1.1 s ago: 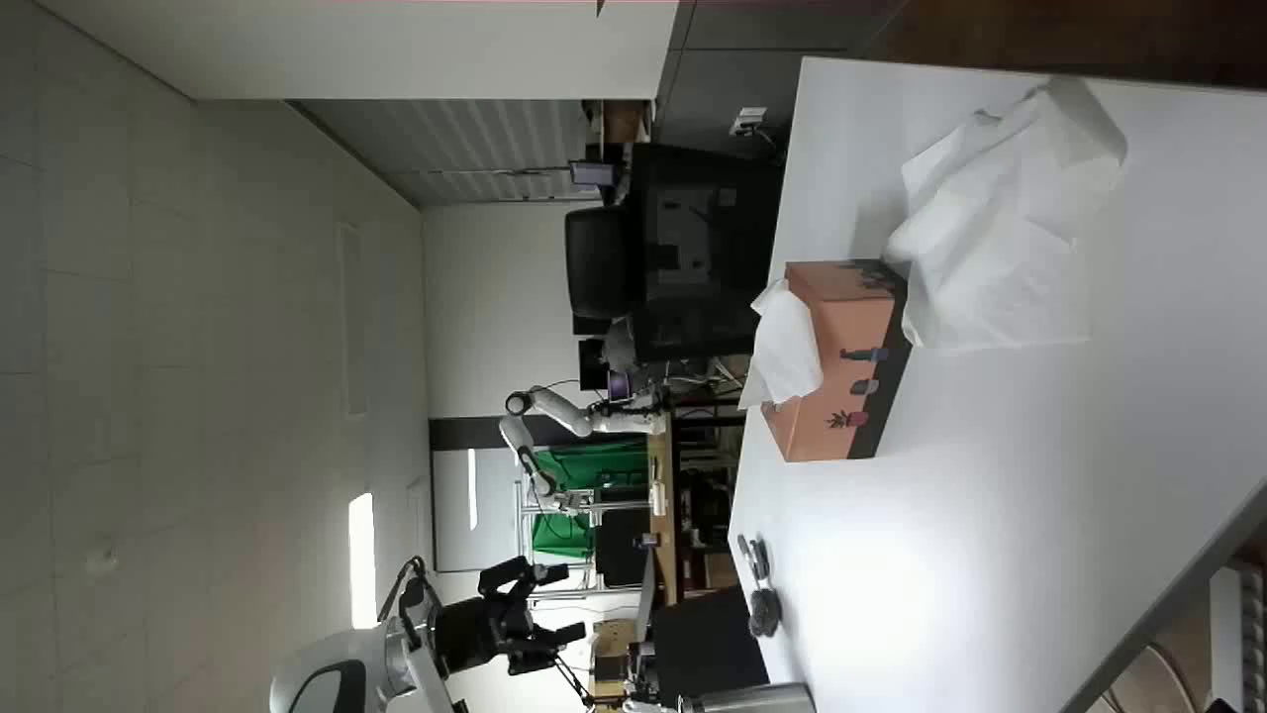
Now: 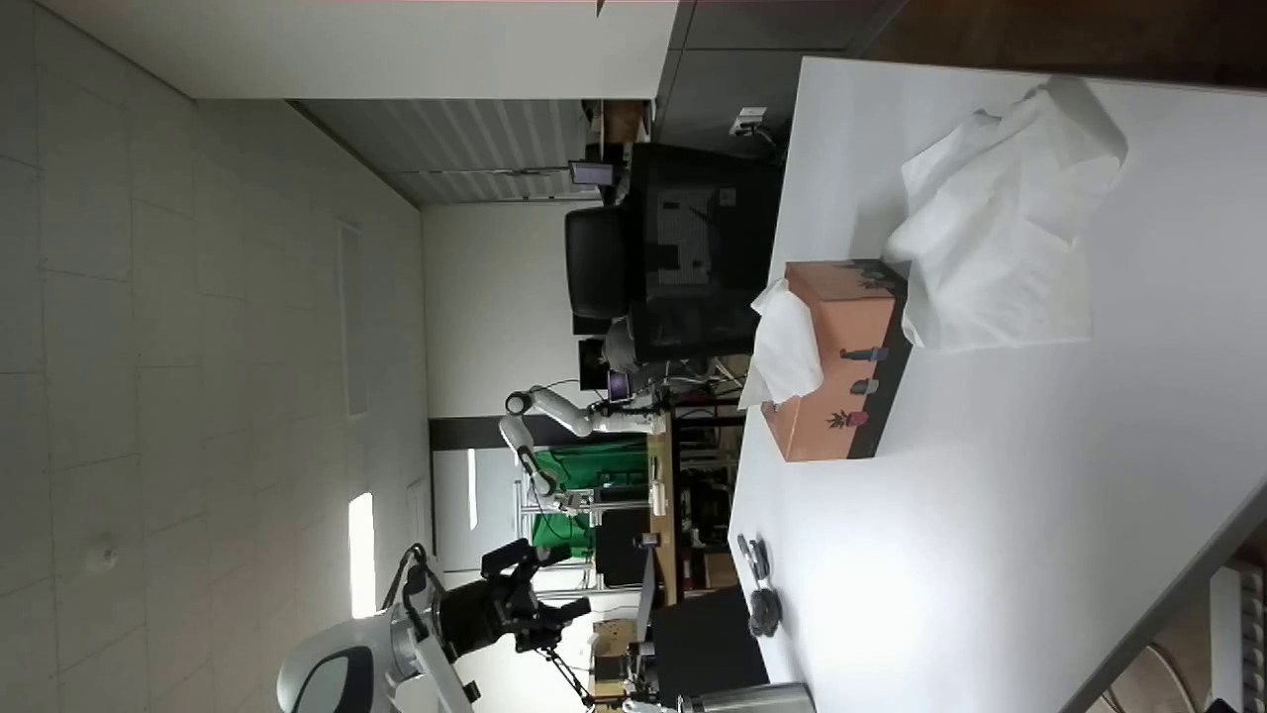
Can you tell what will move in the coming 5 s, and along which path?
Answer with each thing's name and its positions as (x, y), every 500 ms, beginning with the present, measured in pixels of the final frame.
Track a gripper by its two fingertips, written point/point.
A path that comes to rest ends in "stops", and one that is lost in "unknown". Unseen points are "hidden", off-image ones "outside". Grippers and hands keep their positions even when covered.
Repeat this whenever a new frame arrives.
white tissue: (784, 347) (784, 347) (784, 347) (784, 347) (784, 347) (784, 347) (784, 347) (784, 347) (773, 350) (752, 355) (722, 362)
black robot gripper: (590, 604)/(568, 551) (634, 515)/(623, 472) (673, 438)/(671, 404) (675, 438)/(673, 407) (673, 416)/(677, 396) (690, 366)/(697, 355) (736, 362)/(751, 355) (767, 367)/(779, 366) (756, 366)/(763, 366) (726, 365)/(733, 365) (681, 378)/(686, 378)

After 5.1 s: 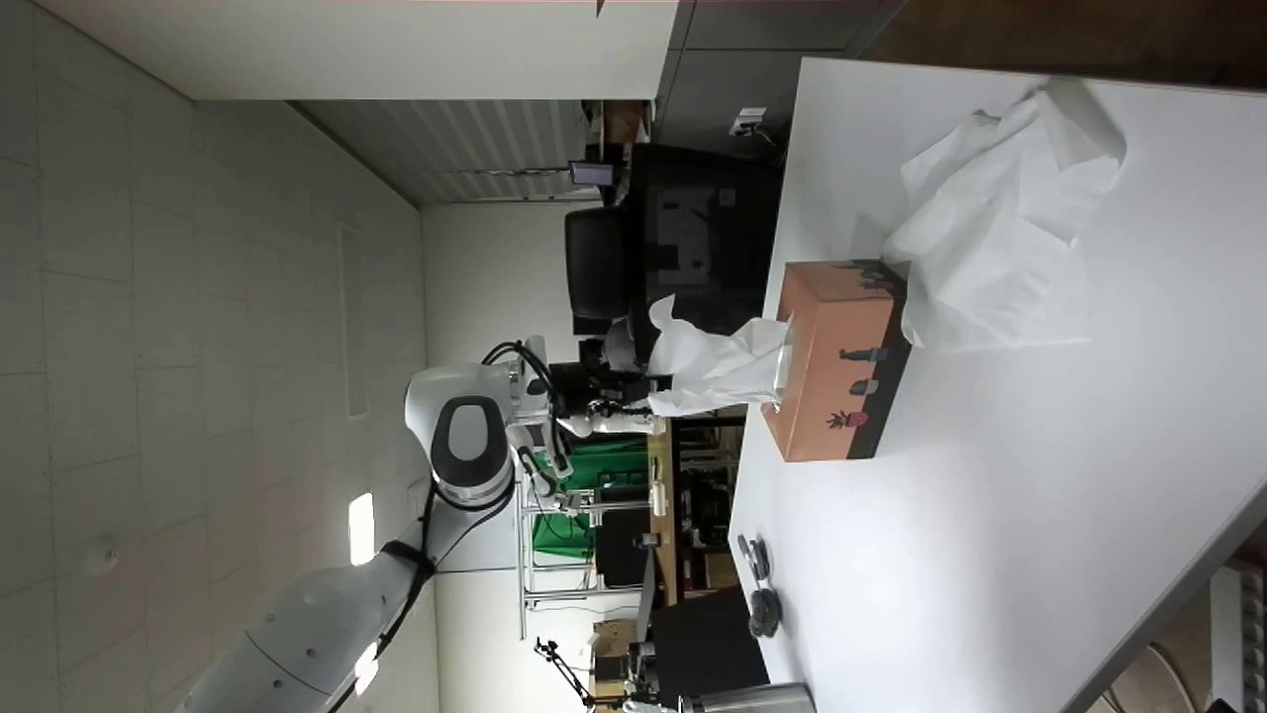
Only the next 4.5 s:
white tissue: (713, 364) (683, 407) (679, 477) (762, 503) (808, 515) (823, 525) (814, 534) (810, 550) (812, 568) (831, 574)
black robot gripper: (667, 382)/(673, 382) (636, 433)/(640, 433) (638, 497)/(642, 497) (719, 521)/(723, 521) (778, 522)/(783, 522) (801, 521)/(806, 522) (771, 531)/(777, 533) (747, 553)/(754, 557) (738, 566)/(751, 575) (732, 560)/(752, 576)

